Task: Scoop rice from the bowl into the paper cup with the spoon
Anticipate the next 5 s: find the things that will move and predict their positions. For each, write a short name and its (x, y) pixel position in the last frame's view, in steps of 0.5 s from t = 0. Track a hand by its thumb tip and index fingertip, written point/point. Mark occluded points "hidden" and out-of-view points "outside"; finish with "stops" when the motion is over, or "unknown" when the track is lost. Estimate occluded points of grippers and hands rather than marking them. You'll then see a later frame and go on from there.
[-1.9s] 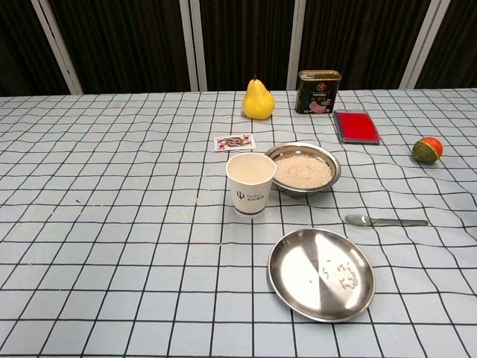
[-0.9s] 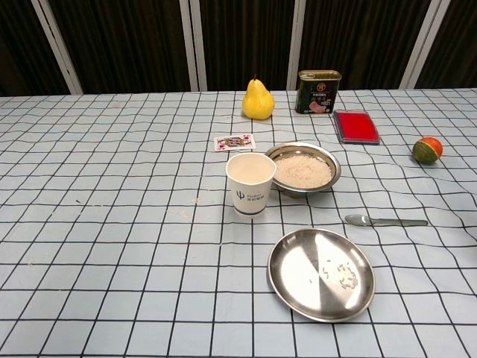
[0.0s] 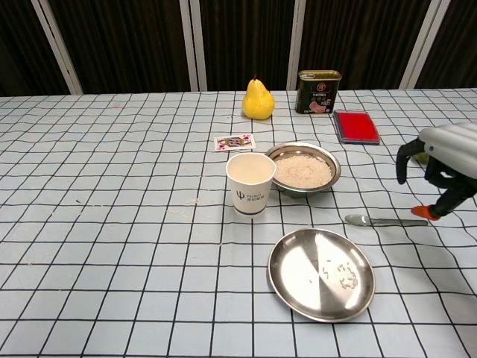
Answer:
clear plastic spoon: (382, 222) (382, 222) (382, 222) (382, 221) (383, 220) (382, 219) (395, 193) (412, 162) (384, 149) (365, 145) (358, 149)
right robot hand: (413, 210)/(402, 181) (408, 220)/(405, 204) (409, 223)/(408, 210) (409, 227)/(408, 215) (411, 226)/(411, 216) (412, 225)/(414, 217) (426, 199)/(427, 189) (447, 163)/(448, 154) (419, 145)/(419, 136) (400, 138)/(398, 129) (392, 144)/(389, 134)

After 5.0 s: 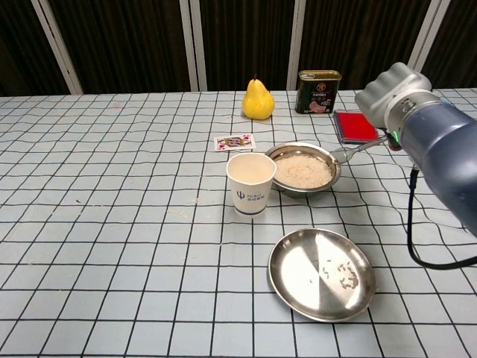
clear plastic spoon: (358, 149) (355, 141) (344, 142) (332, 153) (324, 162) (317, 168) (319, 168) (322, 169) (321, 169) (319, 167) (319, 162)
right robot hand: (392, 144)/(389, 134) (384, 131)/(379, 122) (367, 136)/(361, 128) (356, 148)/(350, 139) (348, 158)/(343, 149) (343, 166)/(338, 157) (346, 165)/(342, 156) (352, 167)/(348, 158) (353, 167)/(350, 158) (354, 164)/(351, 155) (354, 159)/(353, 151)

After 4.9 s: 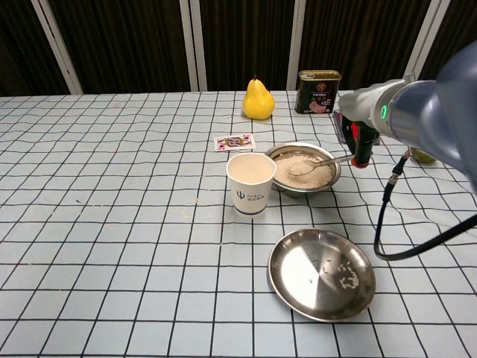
clear plastic spoon: (320, 164) (315, 152) (312, 149) (313, 150) (309, 141) (300, 139) (287, 152) (284, 154) (278, 160) (268, 156) (265, 149)
right robot hand: (355, 162)/(353, 154) (352, 150)/(350, 142) (348, 147)/(347, 139) (350, 148)/(349, 140) (347, 139)/(347, 131) (338, 136)/(337, 128) (323, 150)/(321, 141) (319, 148)/(316, 139) (311, 153)/(307, 143) (299, 146)/(293, 136) (291, 136)/(283, 128)

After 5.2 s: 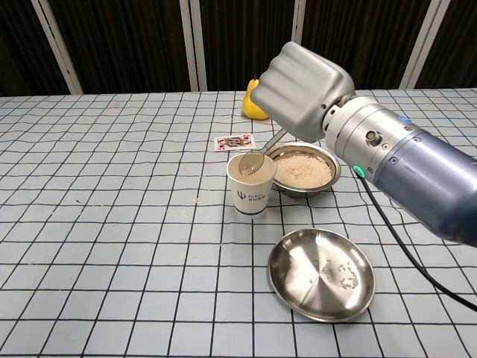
clear plastic spoon: (267, 147) (263, 149) (257, 146) (259, 136) (285, 127) (340, 142) (380, 203) (371, 234) (352, 242) (347, 248) (350, 254)
right robot hand: (290, 134)/(282, 126) (284, 135)/(275, 128) (278, 131)/(269, 124) (281, 121)/(272, 114) (311, 111)/(303, 103) (371, 127)/(368, 117) (414, 189)/(410, 179) (406, 220)/(401, 209) (385, 229)/(381, 219) (382, 234)/(376, 221) (406, 225)/(390, 203)

